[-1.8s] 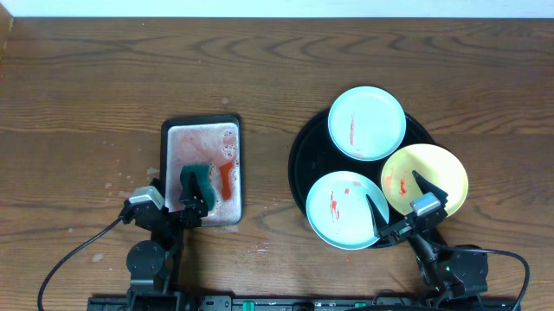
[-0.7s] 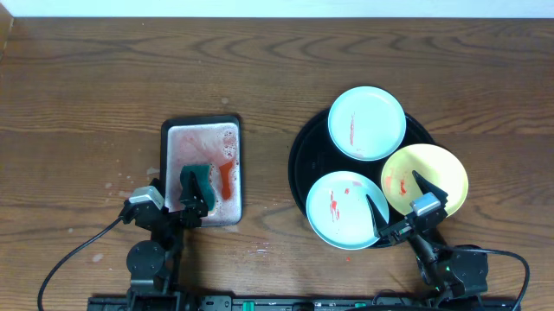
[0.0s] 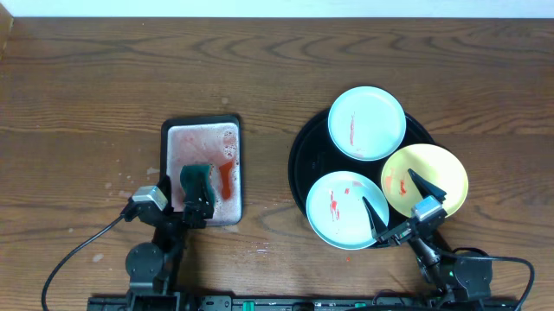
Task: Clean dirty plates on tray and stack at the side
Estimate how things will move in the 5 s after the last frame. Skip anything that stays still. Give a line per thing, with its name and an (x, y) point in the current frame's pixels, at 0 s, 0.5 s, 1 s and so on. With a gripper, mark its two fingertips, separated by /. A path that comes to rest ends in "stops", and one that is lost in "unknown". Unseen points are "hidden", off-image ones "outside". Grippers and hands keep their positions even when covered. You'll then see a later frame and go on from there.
light blue plate: (347, 210) (347, 210) (343, 202) (338, 195) (335, 190) (332, 189) (335, 189) (336, 186) (338, 183) stops
light blue plate: (367, 123) (367, 123) (367, 123) (367, 123) (367, 123) (367, 123) (367, 123) (373, 121) (379, 118) stops
robot's left gripper: (168, 176)/(199, 173) (175, 179)/(207, 174) (195, 198)/(230, 180) (206, 202)/(240, 184) (207, 200)/(242, 184) (242, 176)/(280, 181) (267, 170)/(305, 179) (271, 166)/(310, 175) (246, 169)/(281, 170) (178, 195)/(206, 183) (195, 196)/(208, 190)
robot's right gripper: (365, 197)/(407, 172) (370, 172)/(411, 152) (371, 193)/(398, 199) (373, 219)/(383, 224) (377, 187)/(377, 187) (366, 191)/(378, 191) (365, 192)/(370, 193) (379, 180)/(379, 180) (372, 182)/(378, 182) (362, 182)/(383, 183) (363, 182)/(382, 184)

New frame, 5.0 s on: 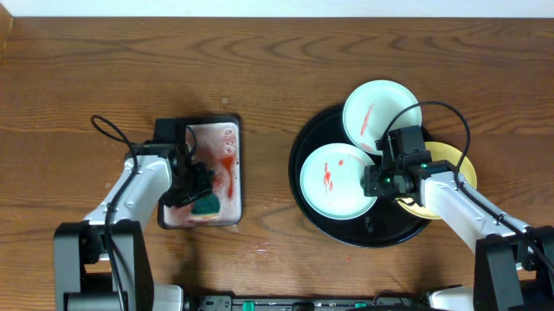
yellow plate: (434, 181) (434, 181) (434, 181) (434, 181) (430, 188) stops
green sponge: (203, 194) (202, 197) (249, 183) (322, 173) (316, 173) (342, 179) (330, 174) (329, 177) (332, 185) hidden (209, 180)
robot's left gripper: (195, 196)/(208, 190) (195, 194)/(204, 190) (217, 149)/(219, 148) (329, 167)/(331, 167) (299, 170)/(301, 171) (354, 171)/(356, 171) (305, 175)/(307, 175) (336, 165)/(338, 164) (332, 185)/(333, 185) (293, 152)/(295, 152) (210, 166)/(213, 165)
robot's right gripper: (363, 182)/(382, 184) (363, 183)/(382, 184) (372, 182)/(374, 182) (372, 182)/(372, 182) (369, 184)/(369, 184) (371, 183)/(371, 183) (369, 184)/(369, 184) stops

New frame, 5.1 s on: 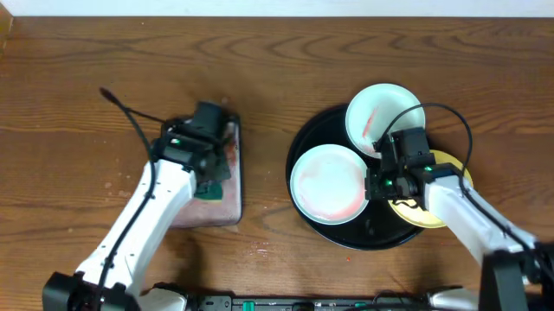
light blue plate: (330, 184) (344, 165) (337, 162) (340, 161) (345, 161) (345, 159) (345, 158) (341, 160) (343, 158) (505, 114) (503, 144)
green sponge: (209, 180) (203, 194) stops
robot's left gripper: (204, 172)/(207, 172) (184, 179)/(212, 170) (173, 182)/(210, 171) stops
robot's right gripper: (368, 186)/(368, 186) (387, 160)/(387, 160) (364, 155)/(364, 155) (363, 155)/(363, 155) (368, 153)/(368, 153) (367, 152)/(367, 152) (367, 152)/(367, 152) (367, 151)/(367, 151) (379, 147)/(379, 147) (538, 145)/(538, 145) (531, 156)/(540, 174)

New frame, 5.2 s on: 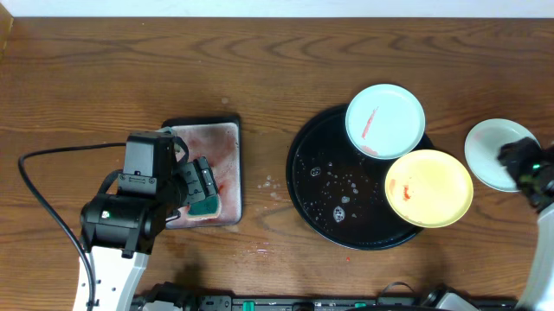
yellow plate: (428, 188) (428, 188) (430, 185) (391, 192) (340, 204) (342, 199) (344, 189) stops
green sponge: (203, 195) (203, 195) (203, 195) (203, 195) (203, 195) (203, 195) (203, 195) (203, 194) (203, 196) (203, 198) (214, 187)
robot's left gripper: (173, 182)/(210, 171) (173, 183)/(210, 171) (173, 182)/(210, 171) (173, 183)/(211, 171) (173, 182)/(211, 170) (176, 184)/(213, 172) (183, 186)/(220, 176) (188, 192)/(215, 184) (201, 193)/(204, 192) (196, 196)/(208, 191) (198, 193)/(200, 192)
robot's right gripper: (503, 148)/(516, 165) (464, 197)/(471, 203) (461, 209)/(461, 209) (423, 184)/(423, 184) (381, 185)/(387, 186) (369, 194)/(371, 194) (383, 184)/(386, 184) (382, 171)/(396, 171) (382, 179)/(397, 179) (382, 180)/(397, 180) (379, 187)/(392, 188)

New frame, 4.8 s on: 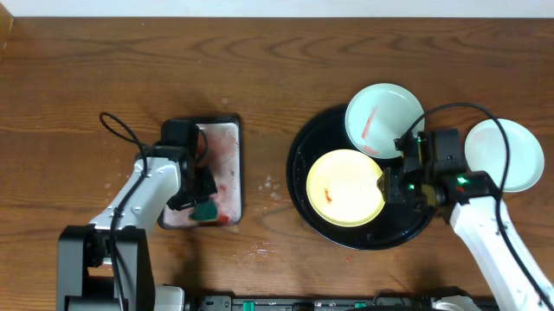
green sponge: (203, 199) (238, 165) (330, 171) (324, 187) (336, 179) (335, 181) (335, 183) (338, 192) (324, 190) (264, 169) (226, 167)
robot's left gripper: (201, 198)/(202, 197) (234, 160)/(236, 159) (328, 166)/(330, 166) (314, 187)/(316, 187) (337, 176)/(339, 176) (353, 181)/(355, 181) (307, 177)/(309, 177) (351, 194)/(353, 194) (306, 192)/(308, 192) (268, 166)/(270, 166) (193, 173)/(195, 172)
robot's right gripper: (379, 183)/(396, 184) (378, 187)/(383, 188) (379, 189)/(379, 189) (378, 189)/(378, 189) (376, 190)/(376, 190) (377, 190)/(377, 190) (375, 190)/(375, 190) (375, 189)/(375, 189) (374, 191)/(374, 191) (372, 191)/(377, 191) (372, 186)/(372, 186)

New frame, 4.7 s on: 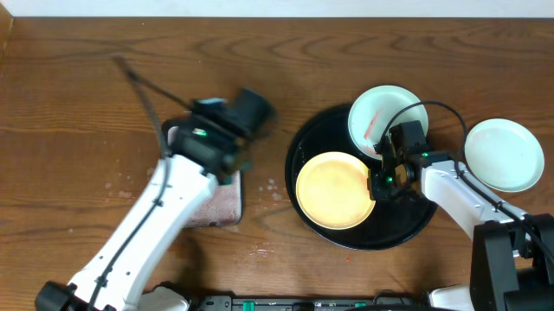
yellow plate: (336, 190) (340, 184) (344, 179) (348, 174) (347, 172) (346, 170) (345, 169) (342, 169) (338, 168) (377, 164) (447, 158)
green sponge: (233, 161) (221, 172) (210, 183) (201, 192) stops
robot's left gripper: (214, 157)/(217, 157) (185, 181)/(200, 175) (182, 180)/(209, 169) stops
robot's right gripper: (373, 190)/(375, 191) (375, 185)/(375, 185) (393, 163)/(393, 163) (378, 167)/(378, 167) (370, 165)/(370, 165) (368, 163)/(368, 163) (368, 163)/(368, 163) (368, 163)/(368, 163) (368, 163)/(368, 163) (372, 160)/(372, 160) (504, 154)/(504, 154)

